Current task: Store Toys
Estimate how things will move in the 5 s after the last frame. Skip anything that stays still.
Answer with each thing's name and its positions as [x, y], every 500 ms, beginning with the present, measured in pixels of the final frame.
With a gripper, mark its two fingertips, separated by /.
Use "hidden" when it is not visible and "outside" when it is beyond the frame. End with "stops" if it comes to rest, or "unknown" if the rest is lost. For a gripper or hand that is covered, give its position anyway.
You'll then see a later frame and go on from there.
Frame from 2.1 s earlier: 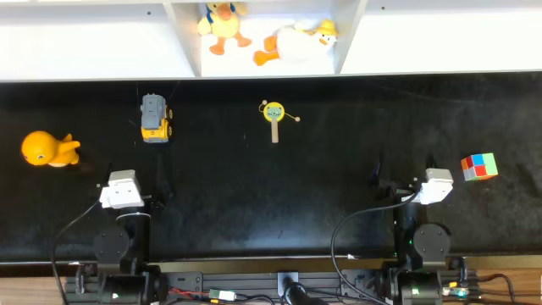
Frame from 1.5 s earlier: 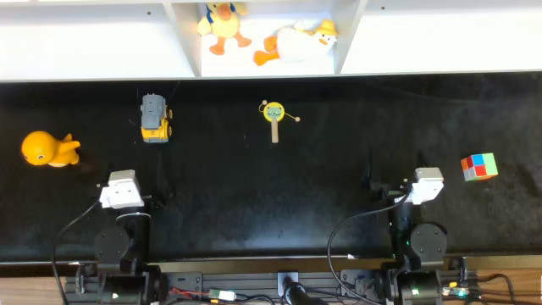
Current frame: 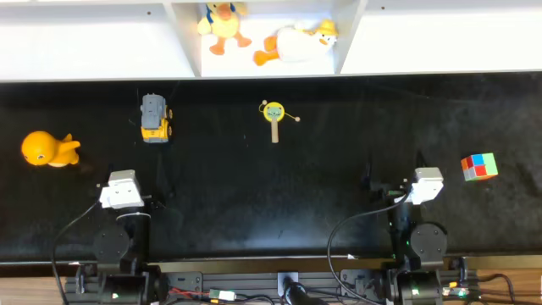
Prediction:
robot's left gripper: [113, 159]/[159, 155] [115, 166]/[161, 162] [102, 171]/[152, 166] [70, 187]/[119, 170] [57, 173]/[105, 154] [49, 150]/[98, 133] [30, 150]/[79, 137] [46, 143]/[94, 141] [35, 160]/[80, 154] [24, 172]/[70, 162] [11, 168]/[59, 158]

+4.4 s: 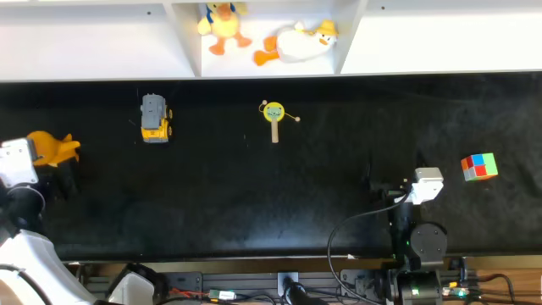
orange dinosaur toy: [50, 150] [50, 150] [50, 150] [50, 150] [50, 149] [50, 149] [45, 118] [39, 88] [30, 74] [25, 63] [39, 53]
robot's left gripper: [27, 170]/[73, 160] [12, 169]/[60, 159] outside/[46, 149] [12, 161]/[57, 152] [26, 157]/[48, 154] [37, 155]/[42, 154] [27, 136]/[30, 136] [26, 96]/[30, 95] [1, 75]/[4, 74] [11, 77]/[14, 76] [27, 63]/[30, 62]

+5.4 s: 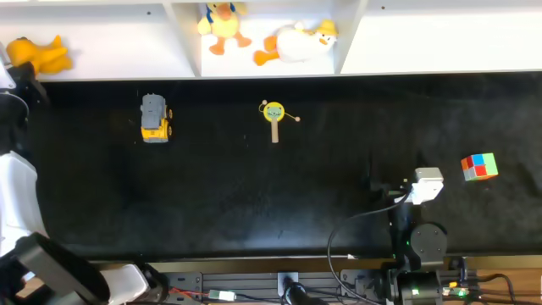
orange dinosaur toy: [39, 56] [43, 55] [45, 52] [48, 48] [48, 45] [51, 43] [52, 38] [54, 41] [53, 47] [51, 51] [48, 50]
robot's left gripper: [26, 65]/[29, 64] [31, 64]/[34, 63] [33, 60]/[36, 59] [38, 53]/[42, 52] [37, 49]/[41, 48] [40, 47]/[46, 46] [39, 45]/[44, 44] [48, 54]/[52, 53] [43, 60]/[46, 59] [39, 60]/[42, 60] [36, 58]/[39, 57]

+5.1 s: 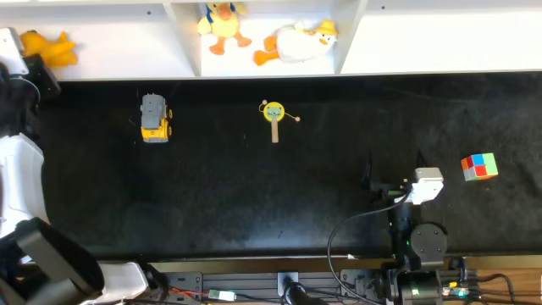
orange dinosaur toy: [47, 50] [47, 48] [55, 45] [59, 44] [51, 50] [49, 53] [52, 54] [55, 50] stops
robot's left gripper: [35, 58]/[38, 57] [35, 57]/[38, 56] [48, 47]/[51, 47] [52, 56]/[55, 55] [39, 59]/[42, 58] [36, 60]/[38, 59] [40, 61]/[42, 61] [45, 55]/[48, 54] [46, 53]/[49, 53] [46, 52]/[49, 51] [38, 55]/[59, 50]

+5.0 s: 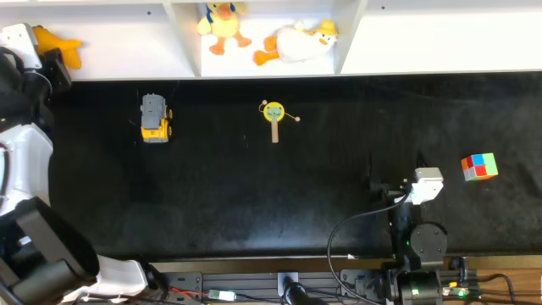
robot's left gripper: [38, 55]/[59, 50] [31, 60]/[75, 50] [38, 71]/[81, 60] [43, 91]/[87, 79] [67, 115]/[110, 105] [91, 139]/[134, 130] [119, 143]/[160, 138] [127, 139]/[166, 134] [128, 137]/[167, 134] [132, 134]/[171, 134] [130, 126]/[169, 126]

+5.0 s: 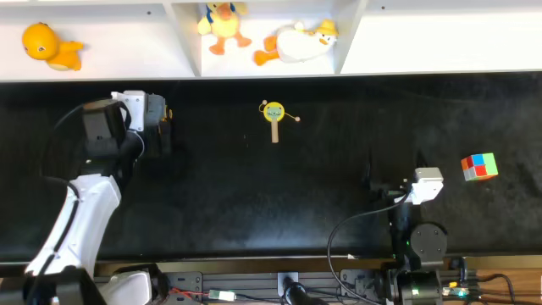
grey and yellow toy truck: [156, 119] [156, 119] [154, 118] [154, 117] [154, 123] [151, 124] [147, 116] [142, 103] [139, 80] [138, 65] [137, 57]
robot's left gripper: [130, 126]/[169, 126] [136, 123]/[165, 123] [142, 122]/[159, 122] [142, 120]/[158, 120] [142, 127]/[158, 127] [138, 128]/[154, 128] [135, 124]/[151, 124] [128, 104]/[145, 104] [125, 83]/[142, 84] [125, 67]/[142, 67] [124, 57]/[141, 57]

